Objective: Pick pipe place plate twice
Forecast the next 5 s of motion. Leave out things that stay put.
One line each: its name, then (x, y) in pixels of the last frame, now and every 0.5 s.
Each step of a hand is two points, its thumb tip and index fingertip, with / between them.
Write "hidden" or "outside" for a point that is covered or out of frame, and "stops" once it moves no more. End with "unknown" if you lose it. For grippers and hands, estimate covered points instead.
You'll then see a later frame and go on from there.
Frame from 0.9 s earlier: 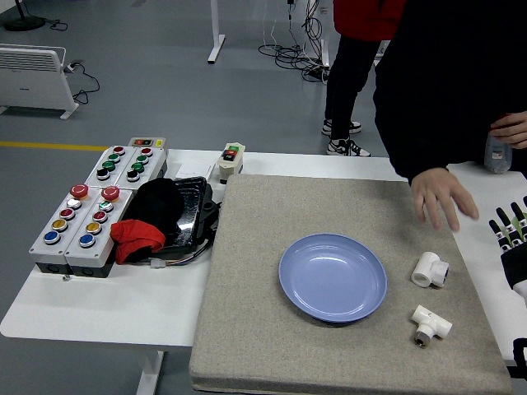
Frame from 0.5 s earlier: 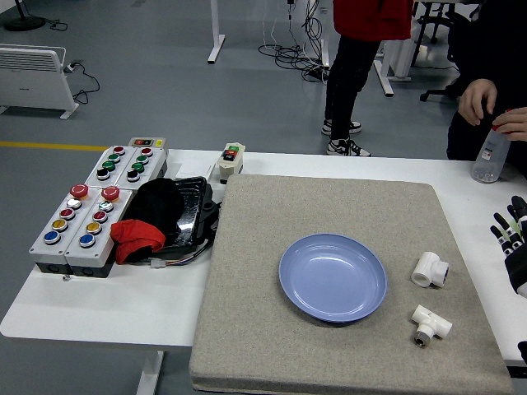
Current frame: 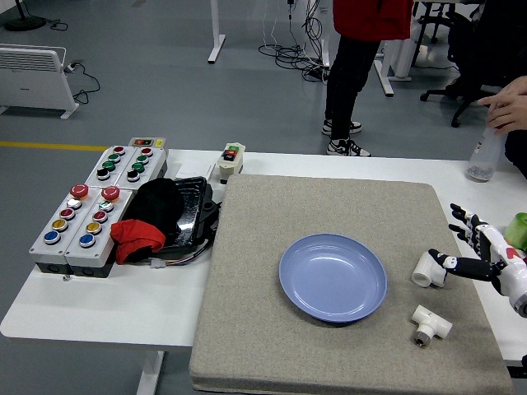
wide white plastic pipe tee: (430, 270) (430, 270) (430, 270) (426, 261) (384, 258) (355, 272) stops
white pipe tee with metal thread: (431, 325) (431, 325) (431, 325) (431, 325) (431, 325) (431, 325) (431, 325) (431, 325) (431, 325) (431, 325) (428, 295)
clear spray bottle with red top: (488, 150) (505, 153) (508, 155) (508, 156) (511, 155) (514, 155) (515, 155) (515, 155) (515, 155) (520, 157) (514, 157)
five-fingered robot hand: (430, 251)/(451, 205) (417, 282)/(423, 230) (420, 286)/(423, 238) (416, 276)/(417, 240) (376, 276)/(370, 245) (352, 294)/(337, 253) (364, 277)/(361, 224) (399, 302)/(397, 244) (413, 344)/(412, 285) (417, 341)/(414, 296) (415, 313)/(410, 270)
human hand on the left: (479, 102)/(489, 117) outside outside (522, 132)/(519, 146) (524, 129)/(521, 144) (525, 131)/(524, 147) (525, 132)/(525, 148) (525, 132)/(525, 148) (525, 130)/(525, 145) outside outside
human hand on the right: (499, 99)/(487, 115) (522, 110)/(514, 121) (525, 115)/(519, 132) (519, 96)/(509, 105) (519, 87)/(510, 95) (518, 91)/(508, 107) (518, 92)/(509, 110) (519, 92)/(508, 110) (519, 92)/(509, 109) (524, 92)/(517, 105) (525, 102)/(517, 114)

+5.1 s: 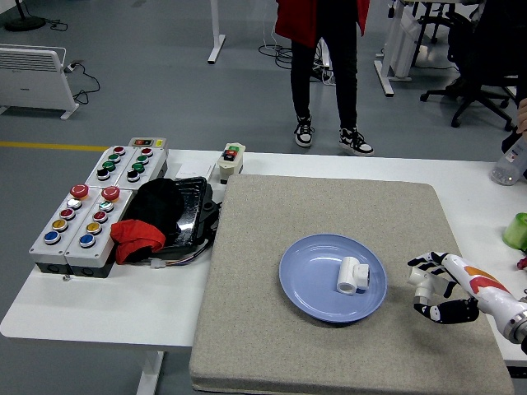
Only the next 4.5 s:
white pipe tee with metal thread: (427, 287) (359, 245) (319, 254) (311, 275) stops
five-fingered robot hand: (414, 306)/(408, 263) (351, 265)/(340, 223) (315, 273)/(299, 236) (309, 294)/(290, 256) (322, 283)/(307, 229) (370, 205)/(383, 147) (470, 156)/(504, 122) outside outside outside
human hand on the left: outside (525, 134)/(525, 148) (525, 135)/(524, 148) (523, 132)/(518, 142) (525, 135)/(523, 149) (525, 139)/(521, 154) (524, 142)/(519, 157) (525, 142)/(522, 156) (487, 151)/(475, 160) (393, 185)/(375, 190)
human hand on the right: (525, 105)/(517, 117) (520, 105)/(512, 118) (518, 108)/(510, 120) (513, 106)/(506, 116) (525, 107)/(521, 116) (525, 108)/(522, 117) (512, 109)/(504, 121) (505, 119)/(515, 124) (500, 118)/(505, 129) (508, 132)/(515, 137)

